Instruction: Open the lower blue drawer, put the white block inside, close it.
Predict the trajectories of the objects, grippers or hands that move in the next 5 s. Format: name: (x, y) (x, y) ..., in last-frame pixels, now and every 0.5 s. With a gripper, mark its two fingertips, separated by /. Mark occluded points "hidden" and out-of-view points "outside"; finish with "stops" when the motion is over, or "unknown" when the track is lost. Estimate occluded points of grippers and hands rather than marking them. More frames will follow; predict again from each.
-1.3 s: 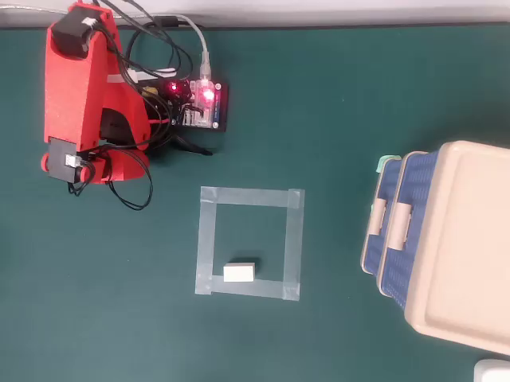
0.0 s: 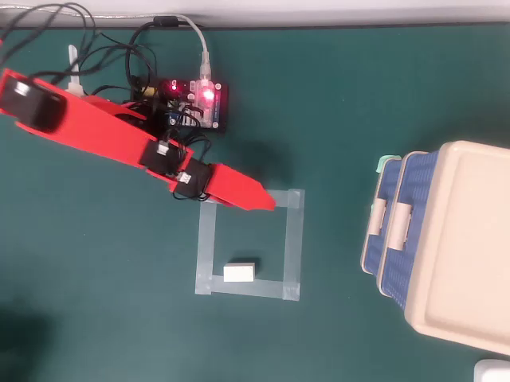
blue drawer with beige handle: (422, 227) (422, 227) (422, 227) (420, 226) (393, 221) (387, 220) stops
white block: (239, 272) (239, 272) (239, 272) (239, 272) (239, 272) (239, 272) (239, 274) (240, 276) (240, 277) (301, 254) (378, 224)
gripper: (261, 202)/(273, 203) (354, 224)/(362, 221) (379, 220)/(387, 218) (382, 209)/(385, 209) (322, 199)/(322, 199) (249, 217)/(261, 223) (221, 261)/(232, 283) (236, 265)/(238, 288) (236, 277)/(237, 284) (264, 265)/(268, 273) (368, 233)/(375, 238)

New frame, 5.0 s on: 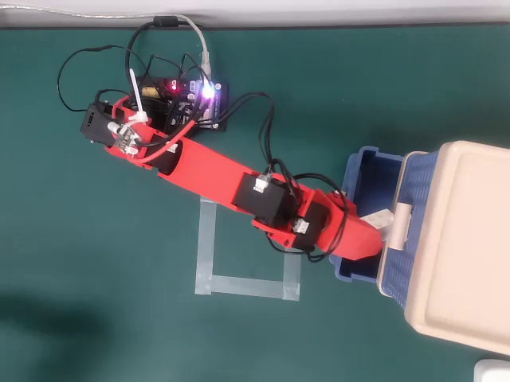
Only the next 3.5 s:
blue drawer with beige handle: (387, 220) (387, 220) (387, 220) (407, 224) (418, 226) stops
white block: (378, 224) (375, 234) (372, 244) hidden hidden hidden hidden hidden
gripper: (368, 233)/(375, 238) (345, 210)/(367, 225) (256, 214)/(282, 213) (330, 242)/(354, 238) (303, 248)/(329, 245) (106, 224)/(131, 222) (129, 171)/(150, 167) (128, 171)/(150, 168)

